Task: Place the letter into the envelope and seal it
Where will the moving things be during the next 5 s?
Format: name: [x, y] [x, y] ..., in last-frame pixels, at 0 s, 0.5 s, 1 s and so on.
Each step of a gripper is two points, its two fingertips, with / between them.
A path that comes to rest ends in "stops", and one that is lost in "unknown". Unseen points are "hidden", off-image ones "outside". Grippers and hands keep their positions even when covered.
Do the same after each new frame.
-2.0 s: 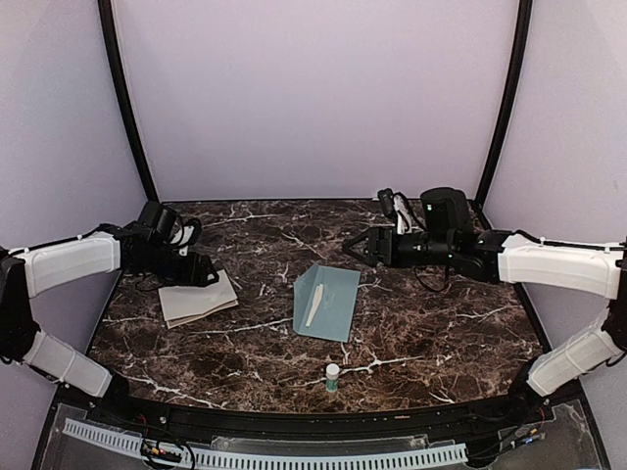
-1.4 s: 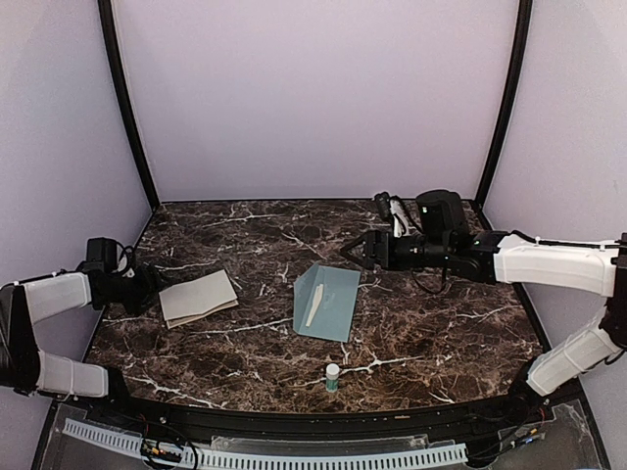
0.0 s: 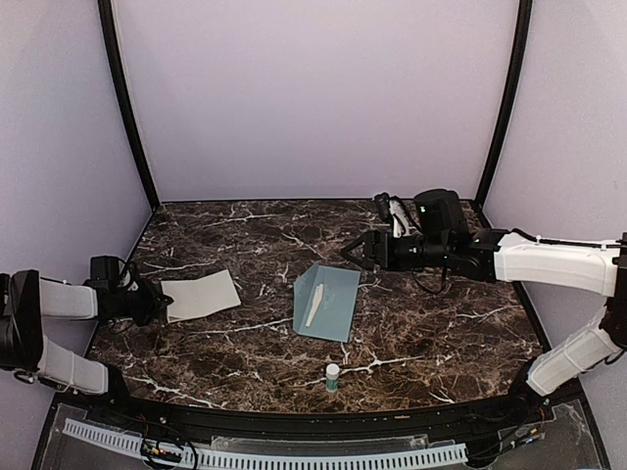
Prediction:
cream folded letter: [201, 297] [182, 251] [249, 219] [291, 238] [320, 255] [322, 260] [320, 266] [318, 272] [315, 276] [315, 281] [300, 273]
robot's left gripper: [171, 300]/[171, 300] [174, 238]/[174, 238] [223, 208]/[223, 208] [281, 230]/[281, 230] [284, 231]/[284, 231] [286, 231]/[285, 232] [274, 191]/[281, 199] [312, 221]/[314, 225] [316, 229]/[316, 229] [316, 228]/[316, 228] [293, 219]/[293, 219]
robot's right gripper: [342, 253]/[365, 255] [342, 234]/[365, 234] [342, 215]/[361, 209] [337, 217]/[345, 208] [338, 233]/[339, 228] [338, 235]/[338, 235] [336, 241]/[336, 241] [331, 248]/[332, 248] [327, 250]/[327, 246] [317, 244]/[317, 243] [322, 246]/[322, 245]

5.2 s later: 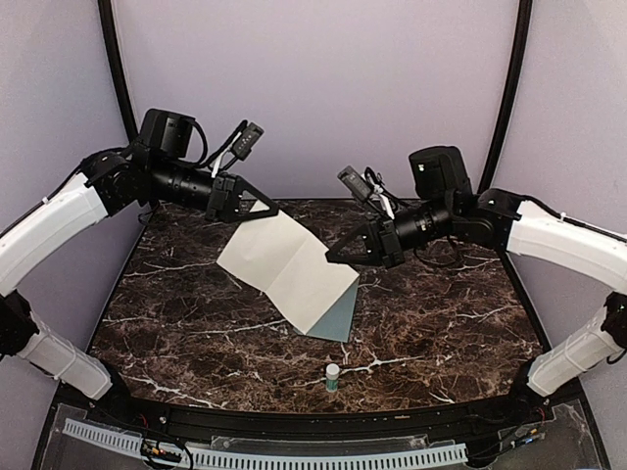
cream folded letter: [289, 266] [275, 254] [274, 253] [275, 256] [281, 253] [284, 250] [281, 249] [280, 250] [281, 257] [284, 265] [284, 271]
robot's left gripper: [278, 211]/[278, 211] [267, 198]/[267, 198] [265, 202]/[265, 202] [266, 205]/[266, 205] [272, 203]/[271, 205] [235, 158]/[237, 158] [231, 193]/[239, 190] [260, 228]/[262, 229] [268, 230]/[265, 231] [273, 239]/[268, 240] [284, 243]/[279, 244]
robot's right gripper: [328, 258]/[328, 257] [334, 268]/[334, 268] [340, 276]/[344, 268] [325, 253]/[334, 240] [314, 254]/[315, 253] [313, 251]/[313, 251] [315, 253]/[315, 253] [312, 248]/[312, 247] [308, 251]/[308, 251] [304, 252]/[304, 252] [304, 255]/[304, 255]

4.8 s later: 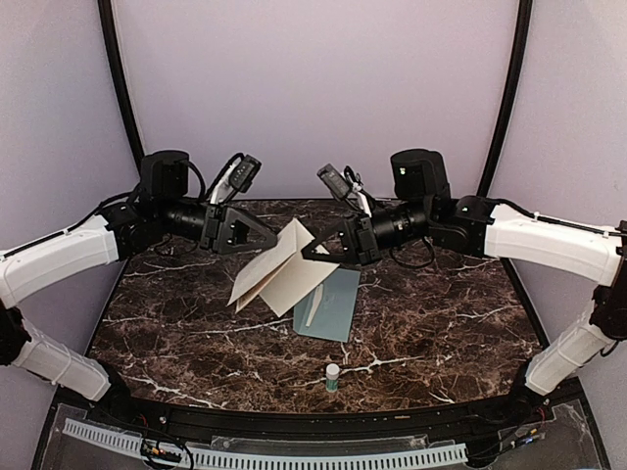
cream folded letter: [283, 269] [285, 274] [287, 275] [287, 276] [291, 278] [295, 282] [297, 283] [303, 280] [309, 276] [316, 271] [322, 267]
robot's left gripper: [281, 241]/[275, 242] [286, 244]/[283, 245] [289, 249]/[289, 249] [288, 246]/[288, 246] [293, 254]/[293, 254] [298, 254]/[298, 255] [302, 254]/[299, 257] [293, 260]/[293, 260] [283, 261]/[283, 261] [280, 267]/[280, 267] [278, 269]/[278, 270]
robot's right gripper: [304, 254]/[304, 254] [303, 257]/[303, 256] [303, 259]/[303, 259] [323, 242]/[327, 235] [315, 237]/[319, 227] [307, 248]/[308, 244] [305, 248]/[305, 248] [309, 245]/[309, 245] [318, 241]/[318, 241] [328, 234]/[328, 233] [333, 232]/[333, 232]

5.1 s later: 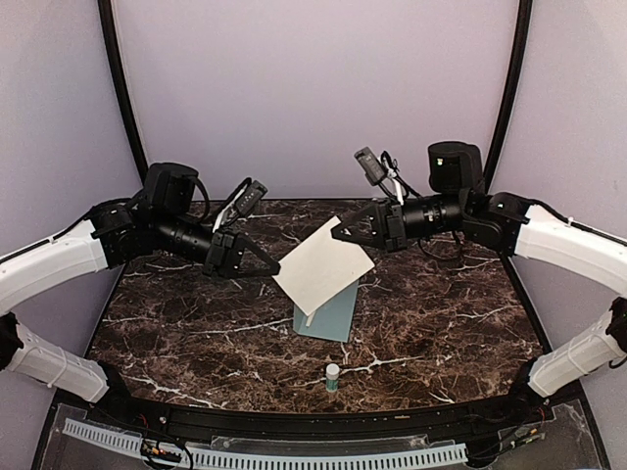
cream folded letter: [323, 266] [325, 263] [323, 245] [322, 244] [321, 262] [320, 280] [318, 291] [319, 269] [316, 209] [297, 200] [295, 208]
robot's left gripper: [278, 269]/[278, 269] [278, 267]/[278, 272] [285, 247]/[284, 252] [304, 235]/[303, 236] [302, 244]/[302, 244] [297, 282]/[297, 282] [292, 300]/[292, 300] [279, 261]/[288, 272] [263, 216]/[270, 213] [287, 218]/[288, 215] [285, 210]/[285, 210]
robot's right gripper: [334, 232]/[334, 232] [335, 232]/[335, 232] [342, 213]/[342, 213] [352, 191]/[352, 191] [360, 194]/[364, 193] [344, 236]/[348, 229] [327, 279]/[328, 276] [332, 255]/[332, 255] [336, 196]/[336, 196] [317, 189]/[317, 189] [317, 189]/[318, 189]

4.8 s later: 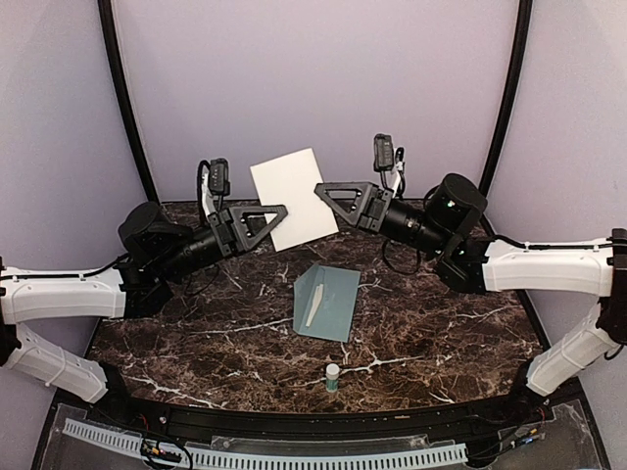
cream folded letter: [294, 200] [297, 218] [300, 249] [299, 270] [294, 282] [291, 290] [289, 285] [289, 288] [289, 291] [292, 294] [294, 294]
robot's left gripper: [286, 211]/[285, 210] [290, 217]/[290, 217] [299, 268]/[299, 268] [296, 277]/[296, 277] [287, 286]/[288, 286] [282, 296]/[282, 296] [281, 288]/[282, 288] [281, 291]/[281, 291] [282, 295]/[282, 295] stops
robot's right gripper: [317, 188]/[317, 188] [334, 187]/[343, 193] [369, 246]/[392, 259] [357, 275]/[382, 288] [343, 286]/[367, 297] [330, 286]/[352, 295] [327, 285]/[349, 294] stops

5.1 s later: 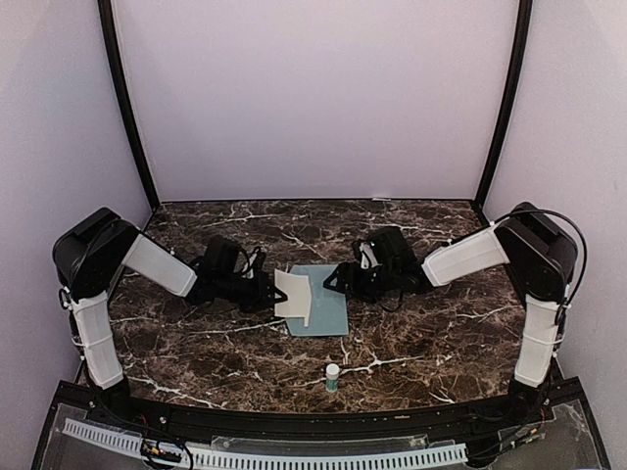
blue envelope: [315, 300] [315, 300] [314, 300] [313, 301] [308, 299] [304, 299] [295, 298] [296, 300] stops
robot's left gripper: [286, 299]/[286, 299] [287, 301]/[287, 301] [286, 301]/[286, 300] [290, 301]/[290, 301] [301, 297]/[301, 297] [302, 296]/[308, 292] [289, 296]/[303, 290] [278, 293]/[298, 290] [276, 290]/[296, 288] [276, 300]/[296, 298] [284, 296]/[302, 294]

